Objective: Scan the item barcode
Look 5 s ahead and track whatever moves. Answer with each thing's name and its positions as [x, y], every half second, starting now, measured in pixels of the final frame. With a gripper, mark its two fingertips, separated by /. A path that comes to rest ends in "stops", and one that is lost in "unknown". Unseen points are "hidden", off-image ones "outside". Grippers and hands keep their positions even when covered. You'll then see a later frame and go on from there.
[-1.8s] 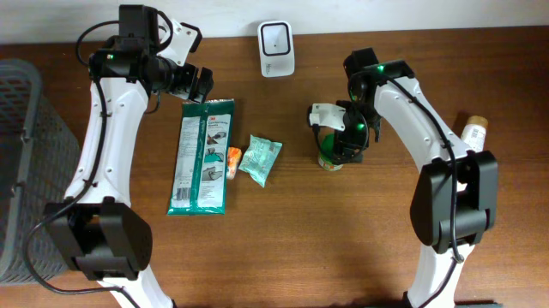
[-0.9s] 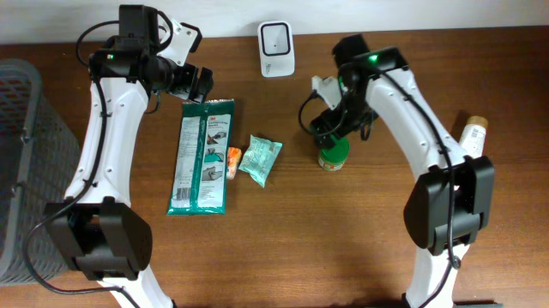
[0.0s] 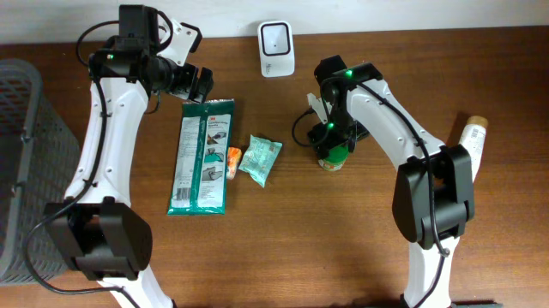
green-lidded jar: [333, 154] [333, 156] [289, 129] hidden hidden hidden hidden hidden hidden [371, 133] [401, 134]
robot's right gripper: [320, 155]/[345, 143] [325, 154]/[341, 146] [287, 121]/[300, 118] [278, 98]/[283, 101] [275, 83]/[290, 74] [275, 27]/[286, 12] [279, 34]/[284, 17] [281, 36]/[286, 18] [303, 40]/[324, 19] [333, 116]/[354, 110] [416, 113]/[437, 115]

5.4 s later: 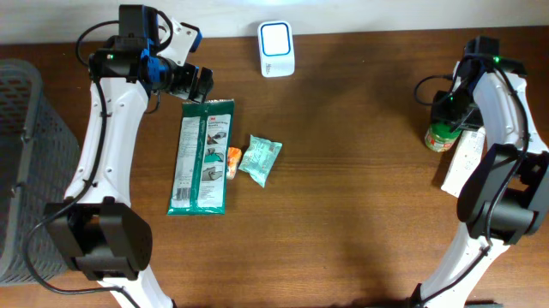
small mint-green pouch: [260, 159] [260, 159] [260, 159] [260, 159] [260, 160] [262, 167] [268, 174] [274, 182] [278, 184] [282, 182] [285, 181]
small orange packet: [232, 163] [232, 163] [232, 163] [232, 163] [232, 163] [229, 165] [227, 169] [225, 173] stops
robot's right gripper: [435, 123]/[458, 127] [429, 130]/[462, 136] [408, 106]/[436, 113] [293, 126]/[312, 128] [245, 151]/[247, 151] [255, 179]/[256, 179] [294, 161]/[297, 161] [278, 159]/[284, 158] [251, 175]/[251, 175] [285, 160]/[285, 160] [314, 129]/[329, 131]

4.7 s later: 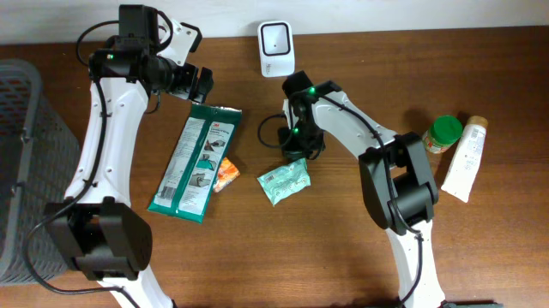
small mint-green pouch: [285, 181] [285, 181] [285, 181] [286, 177] [295, 157] [303, 138] hidden hidden hidden hidden [280, 9]
robot's right gripper: [290, 157]/[290, 157] [323, 131]/[339, 133] [309, 156]/[327, 158] [295, 168]/[312, 169] [290, 175]/[294, 176] [298, 152]/[298, 152] [327, 117]/[327, 117] [323, 52]/[323, 52] outside [289, 13]/[289, 13] [285, 12]/[285, 12]

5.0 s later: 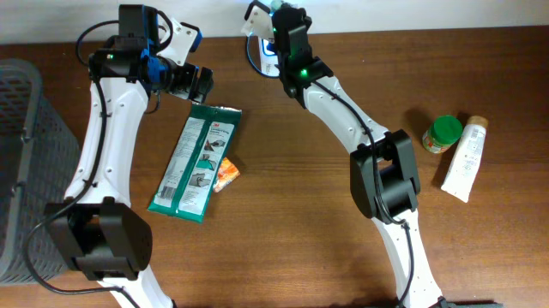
small mint-green pouch: [280, 9] hidden [364, 129] [382, 159] [406, 175] [411, 178] stops
small orange packet: [225, 175] [225, 175] [225, 175] [225, 175] [225, 175] [225, 175] [225, 175] [225, 175] [236, 176] [289, 157] [289, 157]
robot's right gripper: [285, 12]/[285, 12] [318, 28]/[319, 28] [375, 119]/[375, 119] [385, 168]/[386, 168] [402, 166]/[422, 172] [318, 124]/[338, 126] [240, 151]/[256, 145] [226, 170]/[237, 166] [251, 170]/[251, 170] [314, 169]/[319, 170] [291, 136]/[307, 126]

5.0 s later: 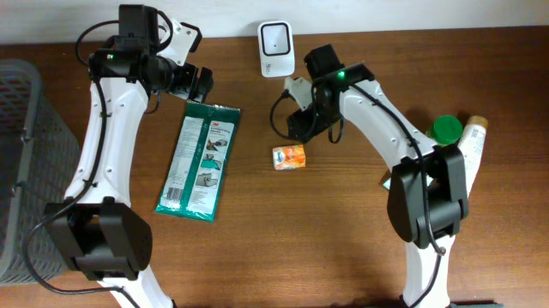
small orange packet: [289, 157] [288, 159] [286, 163] [276, 161] [270, 162] [294, 129] [318, 97] [309, 52] [293, 3] hidden hidden
robot's right gripper: [291, 136]/[307, 126] [287, 156]/[299, 145] [295, 165]/[301, 161] [283, 167]/[289, 167] [280, 166]/[281, 166] [309, 113]/[309, 113] [326, 104]/[326, 104] [317, 116]/[318, 116] [305, 9]/[305, 9] [292, 31]/[293, 31] [291, 35]/[292, 35]

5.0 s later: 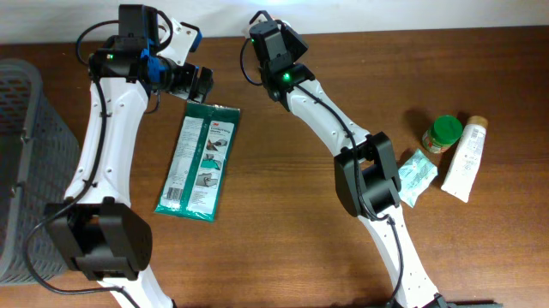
large green and white 3M package: [199, 161] [199, 161] [199, 161] [199, 161] [199, 161] [199, 161] [199, 161] [199, 161] [211, 160] [241, 162] [263, 165]
robot's left gripper: [172, 70]/[212, 84] [172, 70]/[212, 84] [172, 70]/[212, 84] [172, 70]/[212, 84] [172, 70]/[212, 84] [172, 70]/[212, 84] [165, 66]/[206, 79] [92, 66]/[137, 62] [92, 67]/[139, 64] [110, 76]/[156, 74] [145, 97]/[174, 97]
robot's right gripper: [291, 35]/[292, 35] [289, 43]/[289, 43] [350, 75]/[350, 75] [397, 139]/[397, 139] [388, 145]/[404, 149] [288, 118]/[301, 119] [253, 122]/[267, 126] [201, 137]/[213, 131] [206, 162]/[215, 153] [245, 166]/[259, 153] [286, 137]/[308, 133]

